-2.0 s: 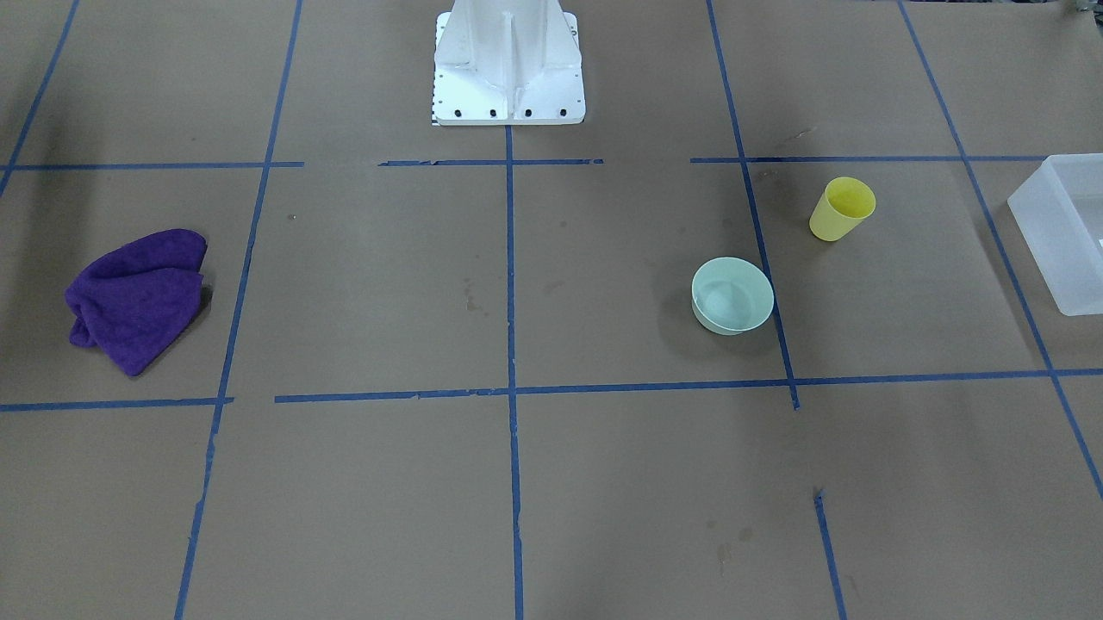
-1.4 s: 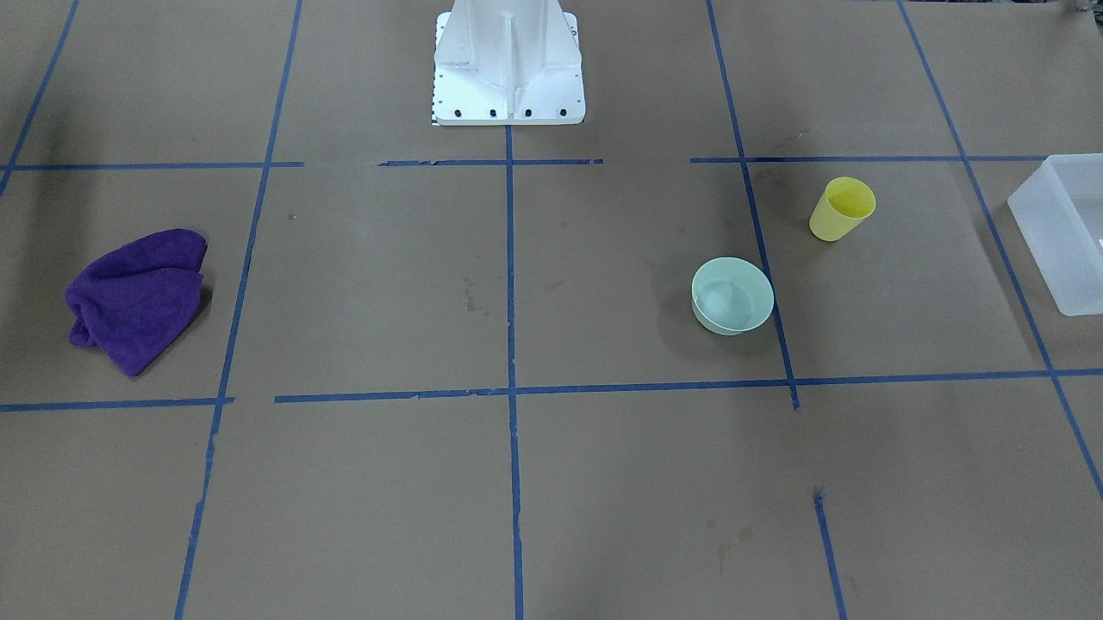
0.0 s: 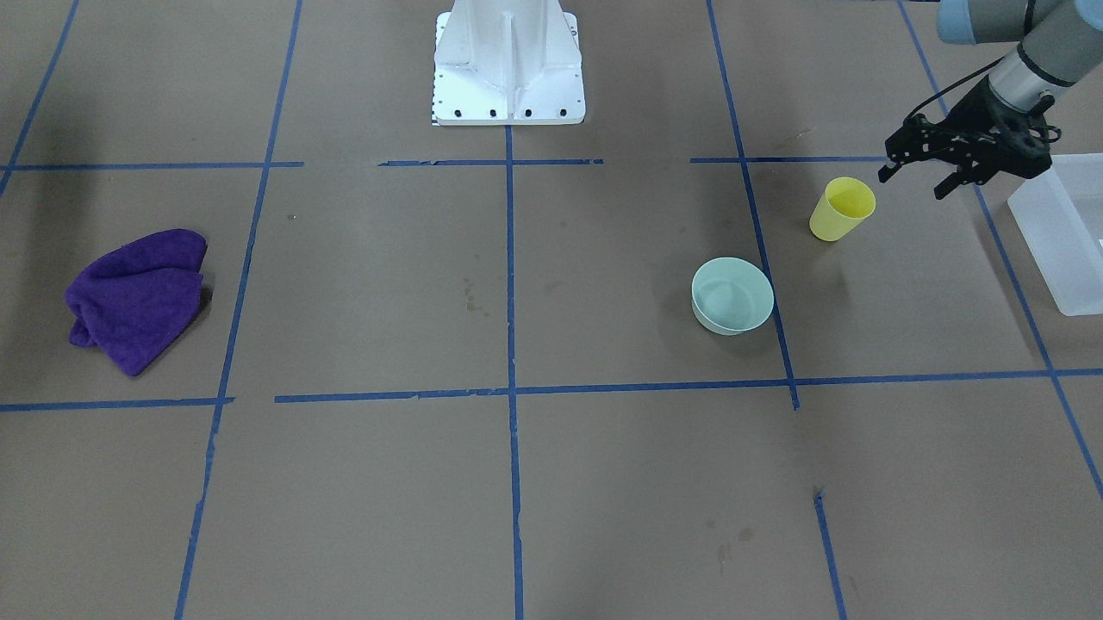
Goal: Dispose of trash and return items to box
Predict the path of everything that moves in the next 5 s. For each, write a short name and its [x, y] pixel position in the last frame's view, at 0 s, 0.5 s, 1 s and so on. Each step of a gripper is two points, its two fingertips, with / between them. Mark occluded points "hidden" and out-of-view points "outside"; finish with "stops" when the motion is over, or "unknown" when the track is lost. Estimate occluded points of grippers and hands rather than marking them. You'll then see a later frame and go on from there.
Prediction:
yellow cup: [841, 208] [841, 208] [844, 207] [874, 197] [904, 187] [970, 189] [1096, 210] hidden hidden hidden hidden
purple cloth: [138, 298] [138, 298] [138, 298] [138, 298] [138, 298] [138, 298] [138, 298] [138, 298] [136, 298] [118, 299] [100, 301]
robot's left gripper: [910, 193]/[859, 179] [900, 200]/[850, 190] [889, 213]/[844, 204] [860, 212]/[855, 212] [875, 194]/[873, 193] [999, 192]/[997, 191] outside outside outside outside outside
robot's right gripper: outside outside outside outside outside outside [59, 239]/outside [113, 255]/[57, 258] [124, 271]/[77, 270] [110, 272]/[104, 272] [76, 266]/[74, 266]

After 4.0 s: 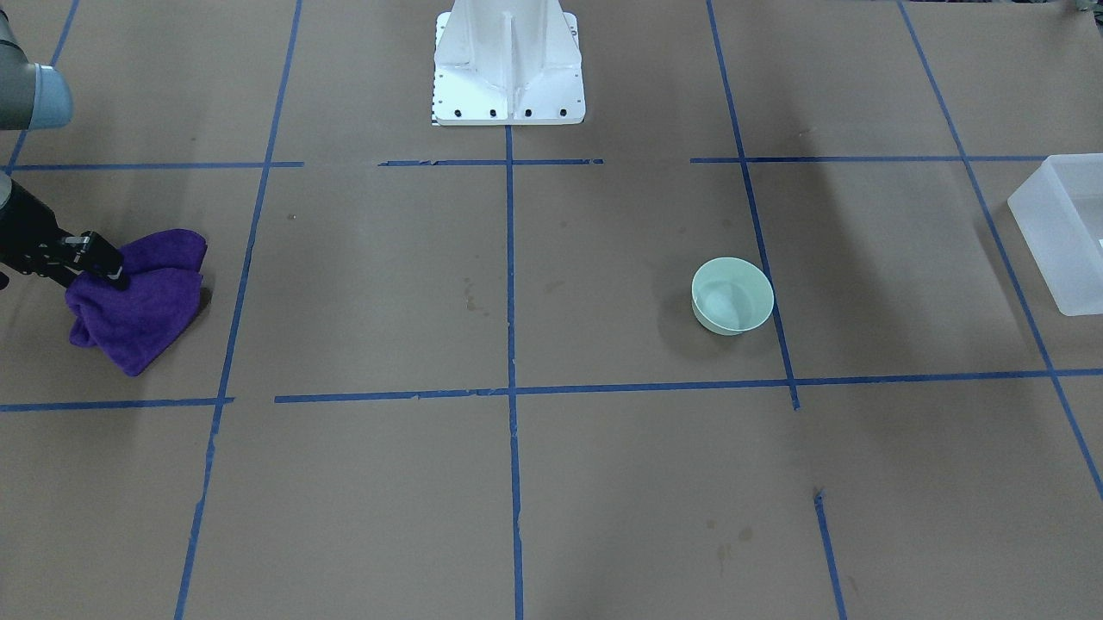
purple cloth: [138, 298] [120, 299] [101, 300] [79, 297] [47, 281] [15, 264] hidden hidden hidden hidden hidden
robot's left gripper: outside outside outside outside outside outside outside outside outside [1054, 302]/[1001, 294] [880, 299]/[835, 292]
robot's right gripper: [125, 270]/[75, 269] [112, 272]/[102, 272] [82, 267]/[80, 267] [26, 256]/[24, 256] outside outside outside outside outside outside outside

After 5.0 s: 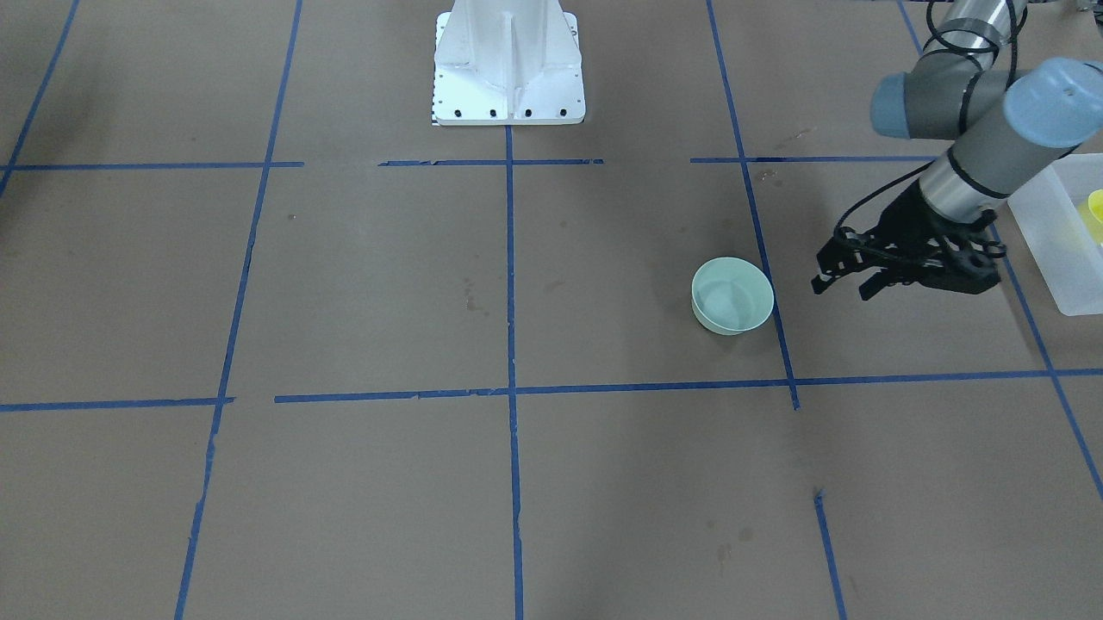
robot's left gripper: [864, 297]/[820, 289] [798, 290]/[755, 285] [775, 297]/[737, 293] [759, 298]/[750, 298] [781, 295]/[779, 294] [958, 294]/[956, 294] outside outside outside outside outside

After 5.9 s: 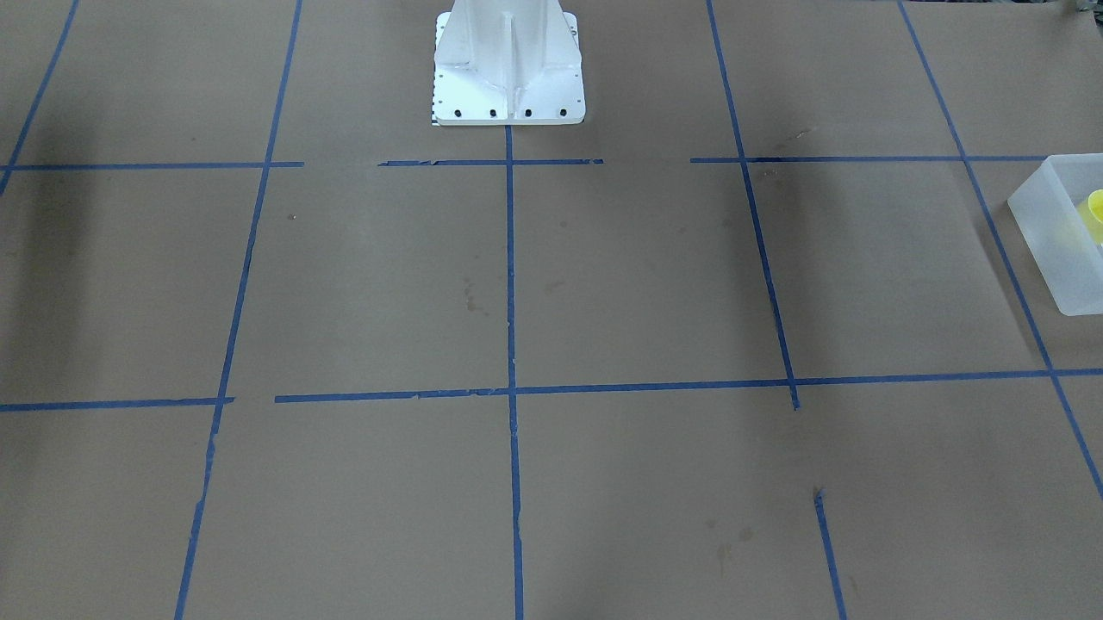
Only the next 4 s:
robot's left gripper: outside outside/[1040, 228] [1044, 226]/[974, 208] [1049, 257]/[981, 236] [1079, 258]/[1009, 235] outside/[1062, 230] outside/[1061, 227] outside/[1062, 229] outside/[1064, 223]

